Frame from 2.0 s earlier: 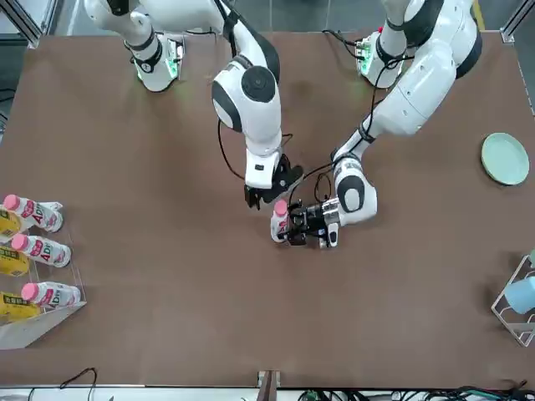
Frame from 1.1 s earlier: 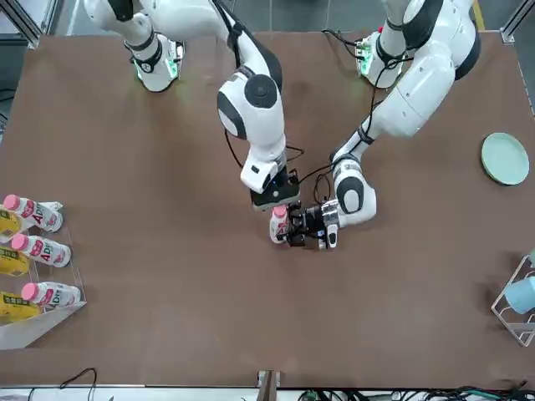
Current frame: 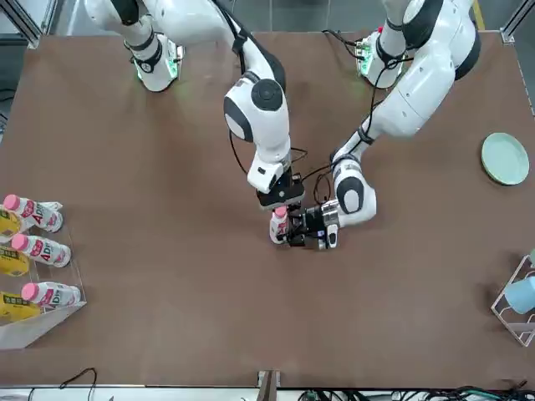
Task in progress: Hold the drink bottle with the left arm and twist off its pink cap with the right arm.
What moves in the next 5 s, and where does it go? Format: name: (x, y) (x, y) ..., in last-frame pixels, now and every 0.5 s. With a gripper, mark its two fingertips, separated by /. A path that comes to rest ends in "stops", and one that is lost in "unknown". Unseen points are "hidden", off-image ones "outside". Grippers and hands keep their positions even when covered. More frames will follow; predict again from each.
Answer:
left gripper: (275, 212)/(287, 210) (275, 212)/(287, 211) (275, 213)/(287, 211) (275, 213)/(287, 211) (275, 213)/(287, 211) (274, 213)/(287, 211) (274, 213)/(287, 211) (274, 214)/(287, 211) (274, 214)/(287, 211) (274, 212)/(287, 210) (242, 233)/(253, 229)

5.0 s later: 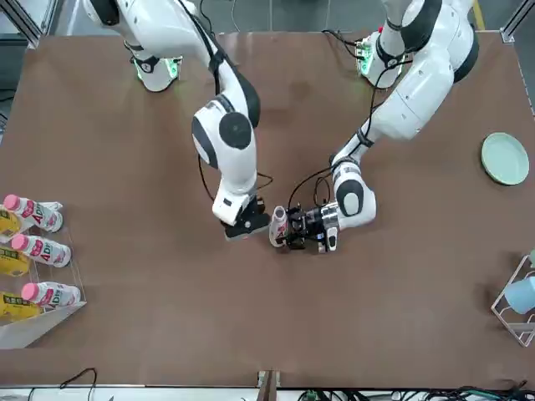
left gripper: (242, 233)/(253, 229) (234, 235)/(246, 231) (227, 238)/(238, 233) (219, 240)/(231, 236) (212, 237)/(233, 231) (194, 225)/(220, 220) (162, 214)/(193, 209) (117, 196)/(154, 192) (69, 170)/(110, 165) (62, 169)/(103, 164) (54, 169)/(95, 164)
right gripper: (279, 223)/(278, 241) (279, 223)/(278, 241) (279, 223)/(278, 242) (279, 222)/(278, 243) (280, 221)/(279, 246) (281, 220)/(279, 247) (281, 220)/(279, 248) (282, 219)/(280, 248) (283, 219)/(281, 248) (285, 220)/(286, 247) (304, 225)/(303, 251)

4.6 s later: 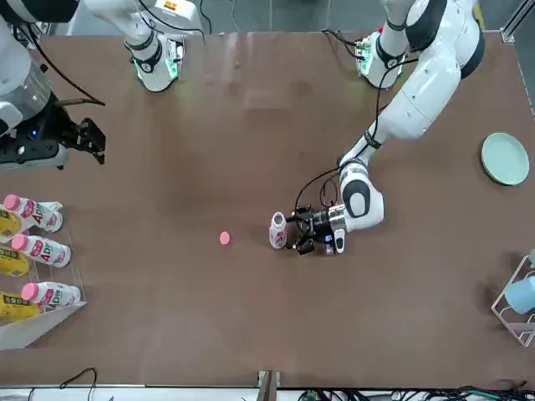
left gripper: (61, 169)/(102, 164) (52, 169)/(93, 164) (43, 169)/(85, 165) (34, 169)/(76, 165) (25, 170)/(66, 165) (19, 170)/(61, 165) (14, 169)/(57, 164) (13, 165)/(55, 160) (12, 160)/(53, 157) stops
right gripper: (286, 220)/(287, 247) (308, 226)/(308, 251) (330, 233)/(329, 256) (352, 240)/(349, 260) (383, 254)/(379, 269) (421, 251)/(418, 264) (462, 242)/(460, 256) (472, 226)/(470, 241) (481, 210)/(480, 225) (487, 197)/(487, 212) (478, 195)/(479, 210)

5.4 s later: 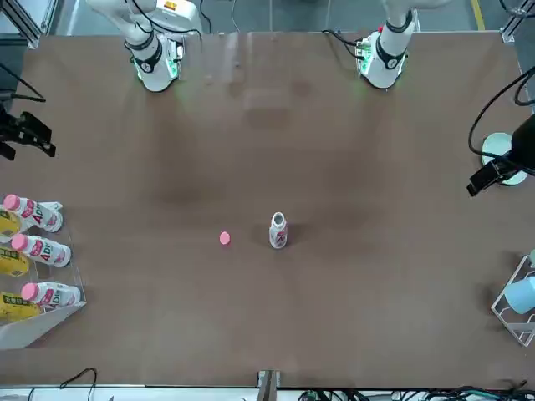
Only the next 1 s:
right gripper: (471, 180)/(472, 195) (472, 168)/(472, 186) (471, 167)/(472, 185)

